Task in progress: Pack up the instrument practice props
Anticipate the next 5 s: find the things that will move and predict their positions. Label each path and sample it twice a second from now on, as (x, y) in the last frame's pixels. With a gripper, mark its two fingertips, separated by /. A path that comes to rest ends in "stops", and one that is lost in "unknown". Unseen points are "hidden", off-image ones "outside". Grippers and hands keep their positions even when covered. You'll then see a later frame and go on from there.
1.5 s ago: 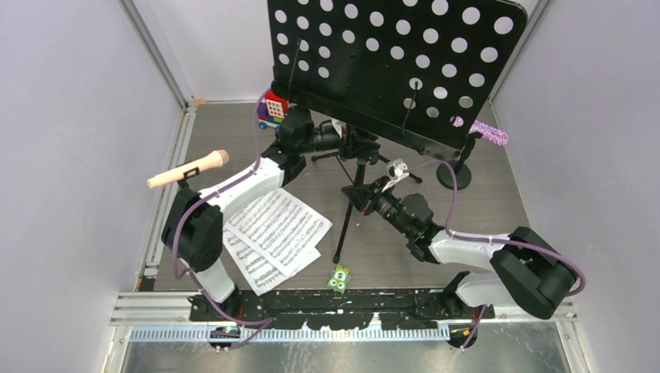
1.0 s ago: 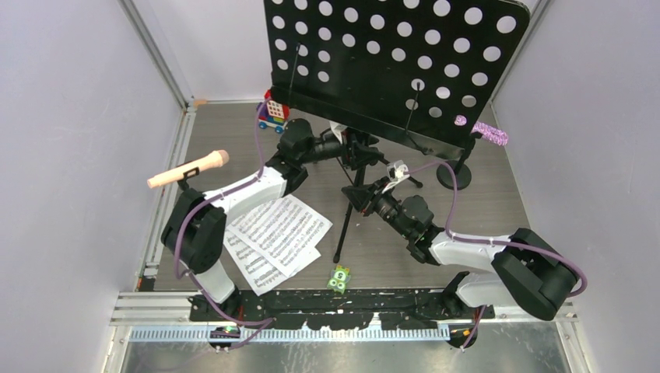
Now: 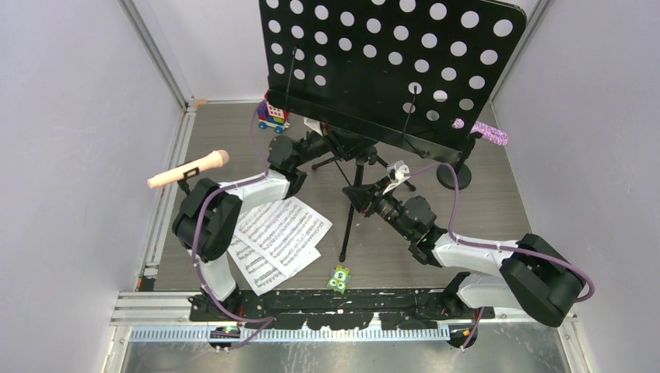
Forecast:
black perforated music stand: (383, 102) (382, 98) (382, 94) (388, 89) stops
robot's right gripper: (345, 187)/(348, 185) (351, 185)/(354, 183) (353, 182)/(357, 179) (352, 175)/(360, 168) (369, 182)/(398, 165) (367, 177)/(394, 160) (375, 177)/(403, 155) (360, 172)/(384, 150) (349, 166)/(370, 144) (353, 162)/(365, 150) (351, 162)/(371, 144)

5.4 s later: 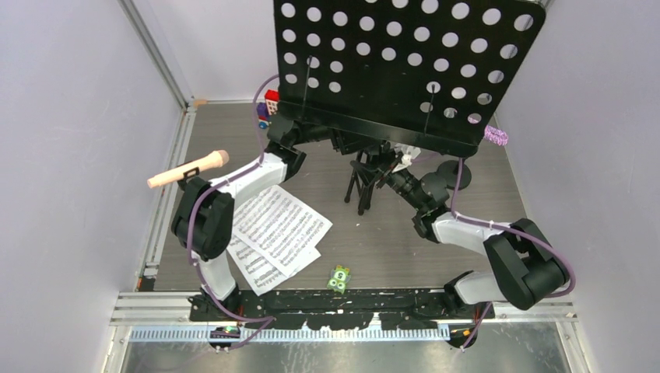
black perforated music stand: (398, 91) (409, 89) (408, 88) (387, 86) (367, 89) (357, 104) (348, 124) (355, 144) (362, 156) (373, 161) (396, 165)
robot's left gripper: (379, 128)/(379, 139) (376, 127)/(375, 145) (393, 127)/(390, 148) (390, 125)/(389, 129) (378, 112)/(379, 114) (372, 131)/(374, 132) (360, 137)/(362, 135) (363, 148)/(364, 146) (370, 165)/(372, 162) (362, 165)/(366, 160) (345, 170)/(352, 163)
robot's right gripper: (353, 160)/(365, 148) (358, 165)/(371, 154) (355, 164)/(367, 153) (354, 166)/(366, 156) (359, 165)/(372, 158) (359, 184)/(372, 180) (355, 183)/(368, 183) (358, 190)/(371, 191) (367, 200)/(381, 201) (369, 198)/(382, 200) (385, 197)/(399, 201)

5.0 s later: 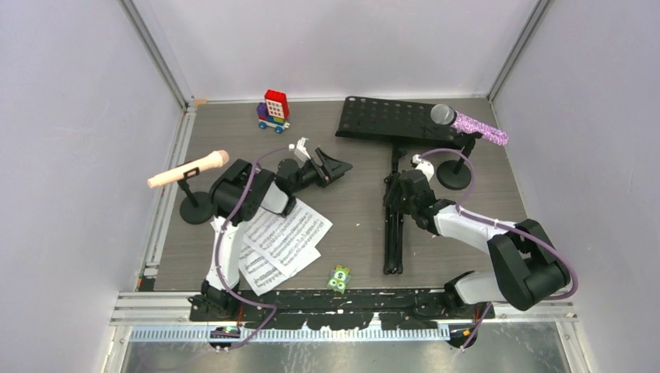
robot's left gripper: (344, 171)/(352, 164) (347, 168)/(362, 172) (285, 197)/(308, 203) (253, 221)/(279, 221) (253, 223)/(282, 222) (256, 230)/(286, 229) (242, 222)/(271, 226) (240, 223)/(269, 228) stops
robot's right gripper: (385, 197)/(399, 201) (380, 191)/(394, 193) (377, 190)/(393, 194) (383, 180)/(410, 187) (395, 183)/(425, 190) (425, 184)/(455, 196) (449, 158)/(478, 175) (447, 145)/(475, 158) (458, 139)/(479, 149) (458, 134)/(474, 142) (463, 135)/(471, 139)

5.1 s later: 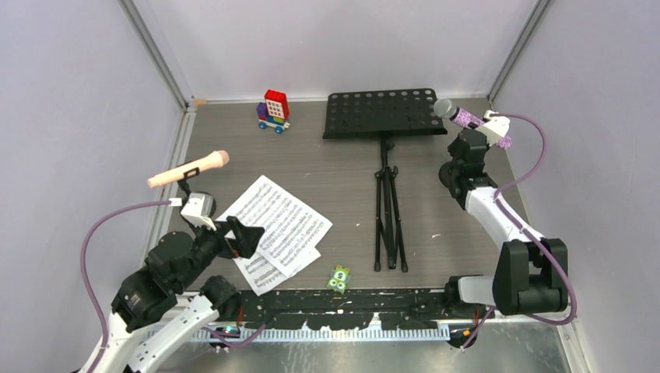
purple glitter microphone: (471, 123) (484, 127) (450, 120) (396, 129) (329, 164) (331, 175) (341, 173) stops
black round-base microphone stand: (460, 162) (467, 171) (436, 165) (382, 170) (335, 198) (343, 204) stops
robot's left gripper: (235, 222)/(264, 227) (234, 222)/(263, 227) (234, 222)/(263, 227) (233, 222)/(261, 226) (232, 223)/(260, 227) (231, 223)/(259, 227) (231, 222)/(259, 226) (236, 212)/(265, 218) (252, 201)/(281, 207) (266, 203)/(292, 211) (283, 199)/(307, 216)
robot's right gripper: (464, 137)/(471, 141) (474, 142)/(482, 147) (441, 136)/(449, 139) (385, 139)/(389, 137) (328, 176)/(333, 172) (331, 190)/(337, 185) (342, 183)/(350, 182) (341, 180)/(365, 178) (356, 201)/(380, 186) (336, 204)/(350, 175) (323, 190)/(330, 160)

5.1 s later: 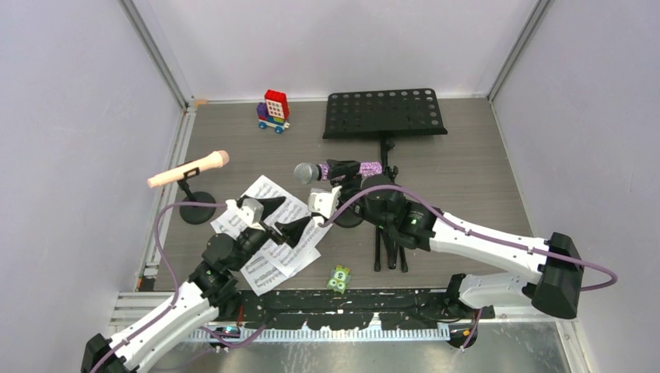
purple glitter microphone: (337, 171) (337, 171) (343, 173) (349, 176) (355, 178) (356, 179) (357, 179) (357, 179) (358, 179) (359, 178) (381, 177)
black round-base microphone stand: (348, 204) (348, 204) (349, 207) (351, 211) (353, 215) stops
robot's left gripper: (286, 198)/(310, 216) (291, 199)/(313, 220) (301, 199)/(320, 223) (320, 190)/(336, 217) (327, 184)/(343, 212) (340, 183)/(355, 208) (343, 180)/(356, 198) (349, 187)/(359, 201) (353, 185)/(363, 201) (357, 191)/(361, 197) (356, 191)/(361, 199)
robot's right gripper: (321, 190)/(327, 161) (317, 182)/(322, 160) (320, 175)/(323, 160) (331, 179)/(335, 164) (336, 184)/(341, 168) (337, 183)/(343, 167) (337, 183)/(343, 167) (337, 184)/(343, 168) (338, 183)/(344, 167) (339, 182)/(345, 166) (365, 162)/(378, 148)

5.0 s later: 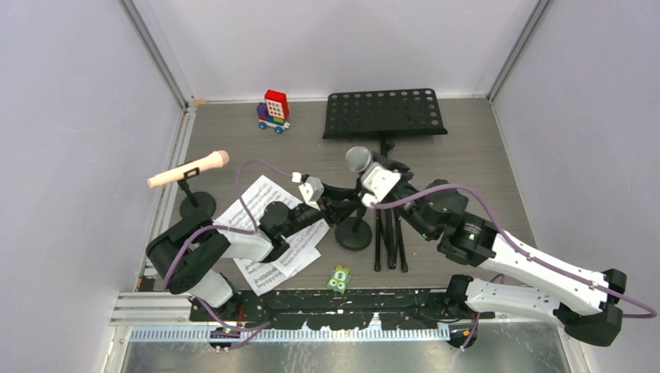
purple glitter microphone: (379, 177) (407, 173) (439, 191) (421, 213) (415, 221) (420, 223) stops
black round-base microphone stand: (354, 221) (350, 210) (351, 205) (351, 204) (351, 204) (349, 203) (350, 192) (352, 179) (348, 182) stops
robot's left gripper: (357, 191)/(361, 199) (353, 187)/(359, 197) (355, 182)/(361, 192) (353, 180)/(359, 190) (353, 180)/(359, 190) (353, 181)/(358, 192) (361, 166)/(367, 175) (362, 153)/(368, 161) (353, 152)/(367, 169) (325, 159)/(347, 179) (276, 177)/(303, 184)
robot's right gripper: (360, 166)/(372, 151) (396, 157)/(414, 151) (433, 169)/(450, 170) (415, 197)/(430, 197) (406, 207)/(424, 208) (404, 197)/(430, 200) (417, 178)/(445, 183) (419, 186)/(447, 192) (419, 189)/(446, 196) stops

